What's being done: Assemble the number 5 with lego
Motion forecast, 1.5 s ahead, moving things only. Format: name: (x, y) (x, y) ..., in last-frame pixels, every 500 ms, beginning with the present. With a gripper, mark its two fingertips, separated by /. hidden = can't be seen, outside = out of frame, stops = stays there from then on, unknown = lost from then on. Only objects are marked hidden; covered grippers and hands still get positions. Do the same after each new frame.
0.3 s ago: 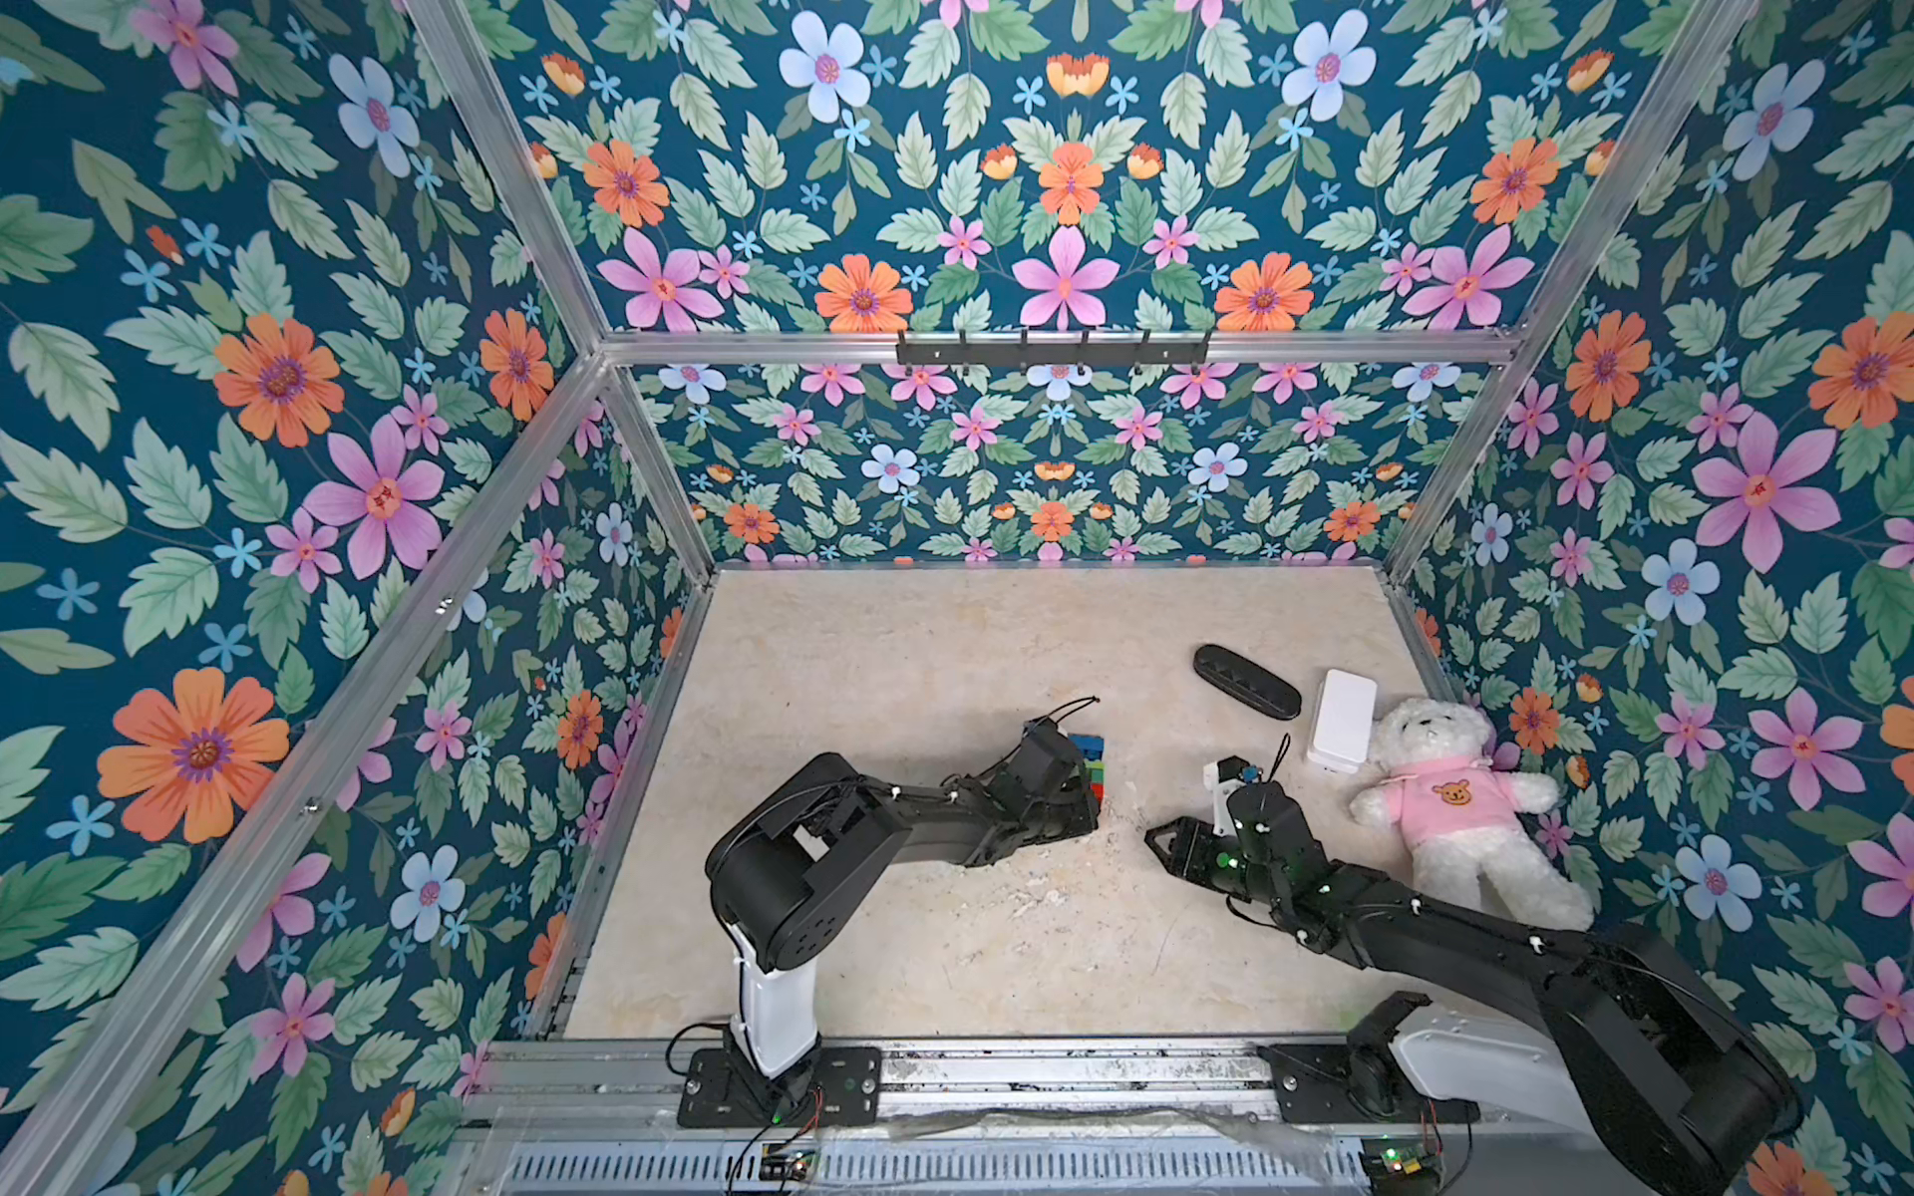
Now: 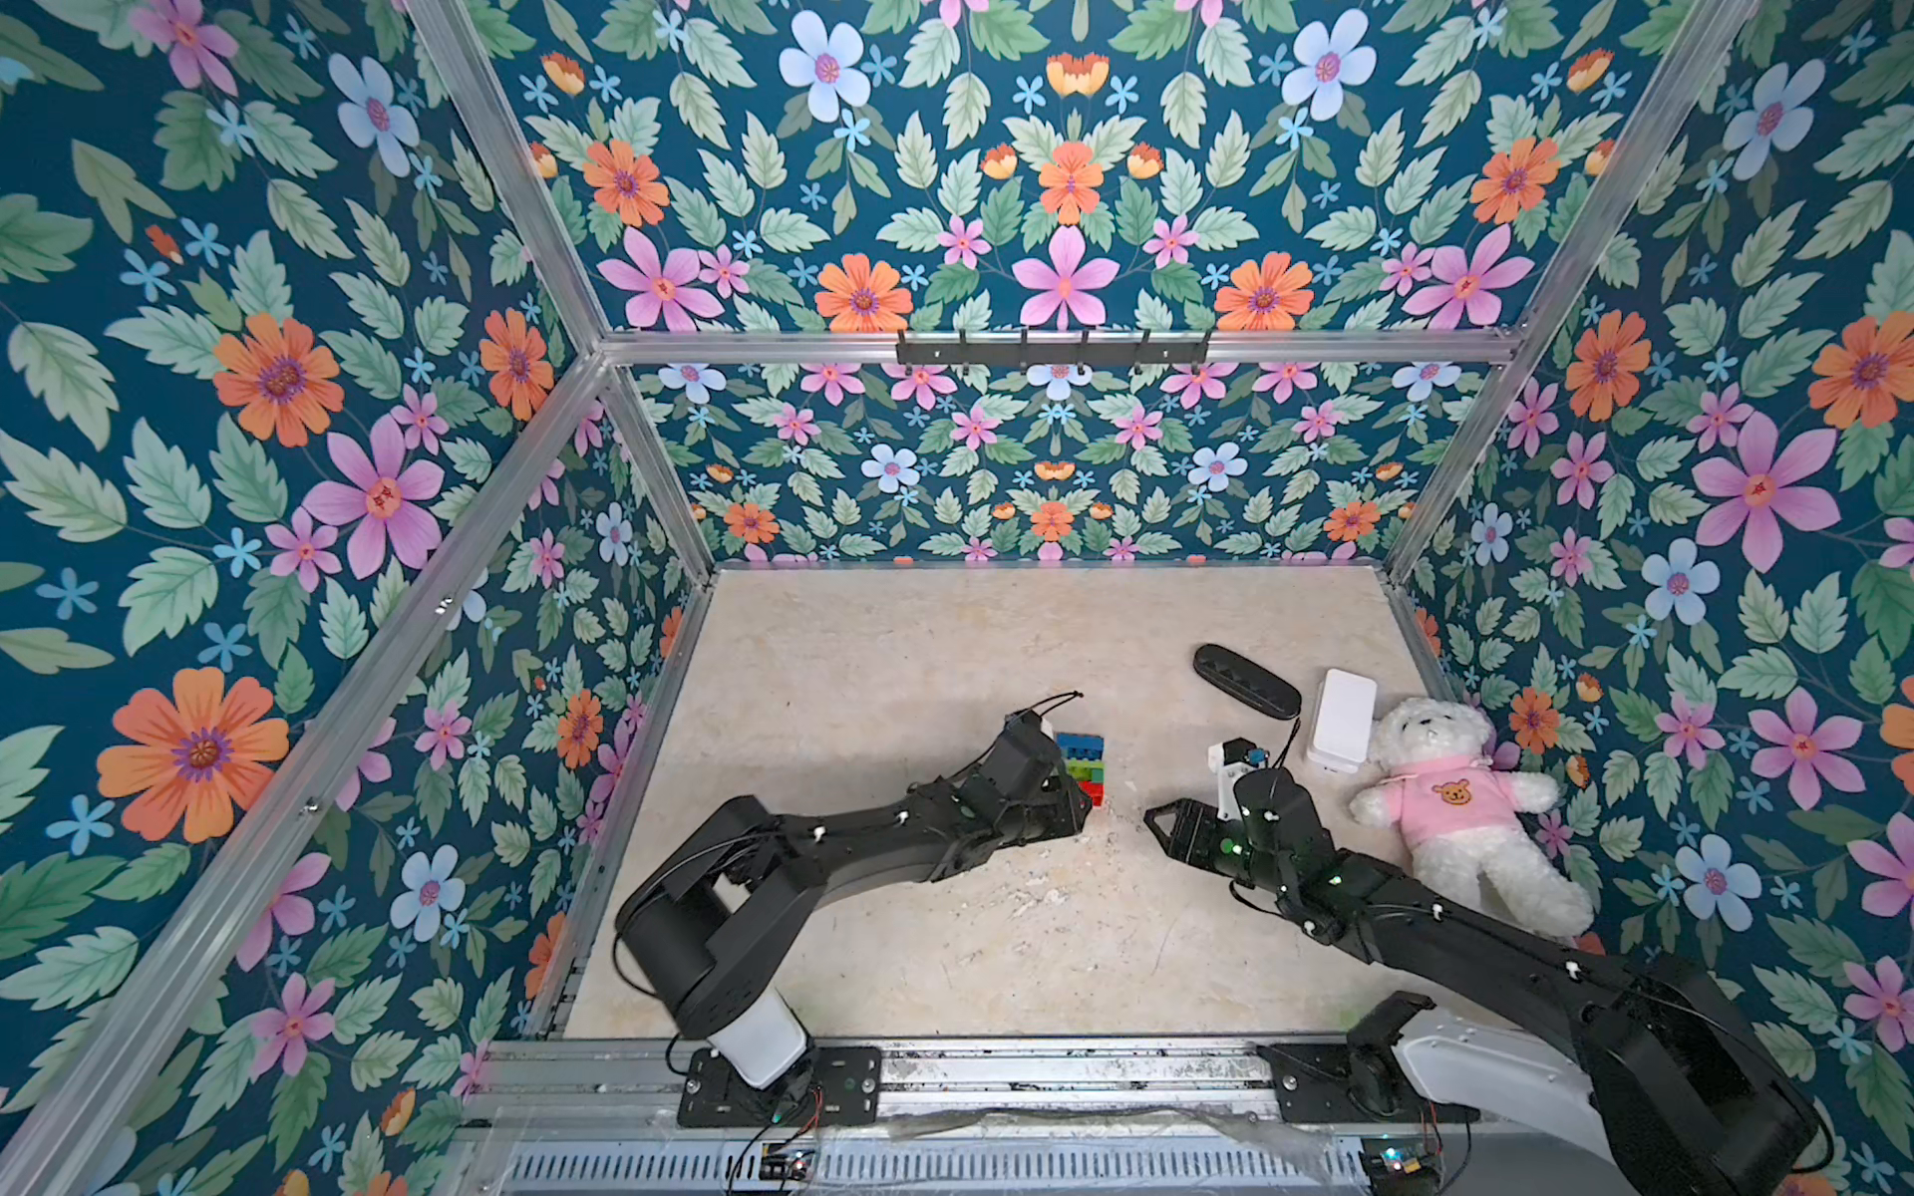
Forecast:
left gripper: (1074, 783)/(1086, 819) (969, 717)/(981, 766) (800, 719)/(867, 737) (727, 756)/(825, 743)
right gripper: (1148, 825)/(1148, 810) (1178, 783)/(1180, 742) (1257, 780)/(1276, 742) (1310, 782)/(1342, 747)

